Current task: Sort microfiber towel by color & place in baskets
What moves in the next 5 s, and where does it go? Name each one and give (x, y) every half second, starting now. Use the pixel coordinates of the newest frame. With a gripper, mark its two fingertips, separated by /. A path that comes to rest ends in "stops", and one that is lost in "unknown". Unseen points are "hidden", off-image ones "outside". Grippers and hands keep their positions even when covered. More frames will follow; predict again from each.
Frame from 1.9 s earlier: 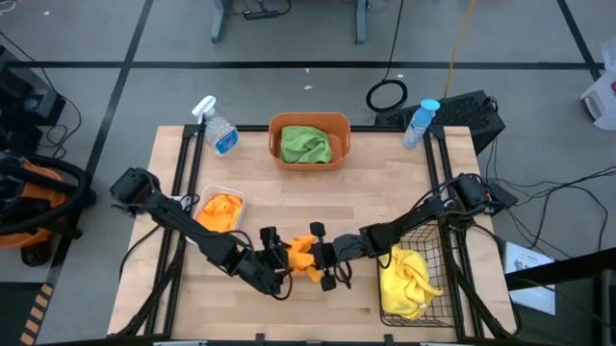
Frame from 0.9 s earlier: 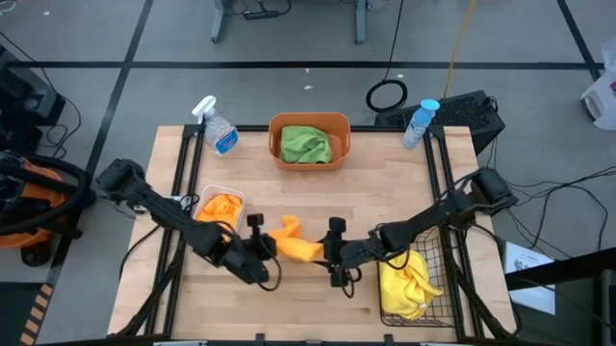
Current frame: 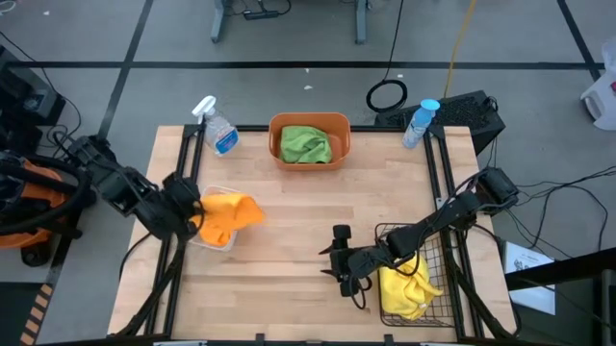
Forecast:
orange microfiber towel: (231, 210) (228, 208) (226, 205) (224, 199) (218, 200) (214, 207) (214, 213) stops
robot's left gripper: (207, 210)/(207, 210) (201, 212)/(202, 213) (206, 216)/(207, 216) (207, 203)/(208, 204) (202, 192)/(202, 193) (186, 218)/(187, 219) (202, 214)/(203, 215) (223, 220)/(225, 222) (209, 225)/(216, 234) (210, 221)/(218, 232) (215, 216)/(223, 227)
robot's right gripper: (321, 270)/(319, 255) (320, 270)/(319, 255) (318, 263)/(317, 248) (316, 249)/(315, 235) stops

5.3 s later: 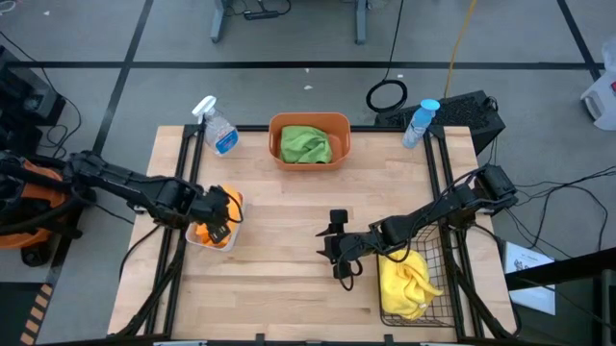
robot's left gripper: (219, 215)/(225, 224) (222, 224)/(222, 224) (218, 226)/(218, 227) (217, 231)/(217, 232) (215, 232)/(215, 232) (214, 230)/(214, 231) (225, 208)/(225, 208) (227, 209)/(227, 209) (222, 205)/(222, 205) (221, 227)/(221, 227) (232, 227)/(232, 227)

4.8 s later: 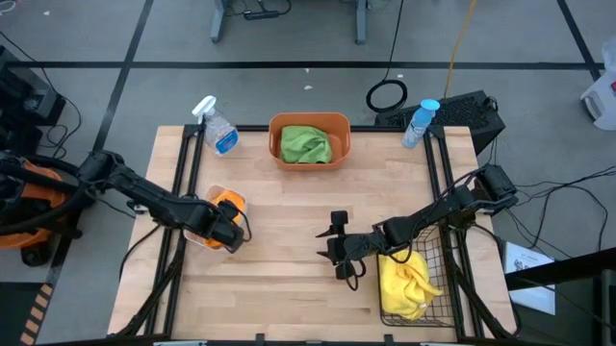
robot's left gripper: (225, 228)/(225, 228) (223, 221)/(223, 221) (253, 213)/(253, 213) (255, 199)/(255, 199) (255, 193)/(255, 194) (261, 182)/(261, 182) (246, 186)/(246, 187) (241, 192)/(241, 192) (237, 195)/(237, 195) (238, 197)/(238, 197) (243, 200)/(243, 200)
robot's right gripper: (317, 251)/(316, 237) (318, 256)/(316, 242) (317, 257)/(315, 243) (317, 259)/(316, 244) (322, 256)/(320, 241) (341, 230)/(340, 225) (365, 226)/(365, 226) (376, 229)/(376, 229) stops

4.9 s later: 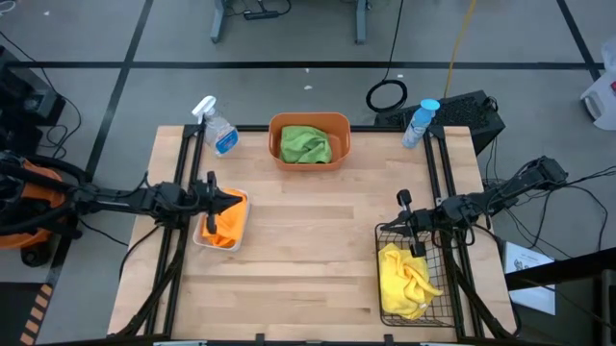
robot's right gripper: (381, 229)/(381, 229) (382, 228)/(382, 228) (390, 224)/(390, 224) (391, 219)/(391, 219) stops

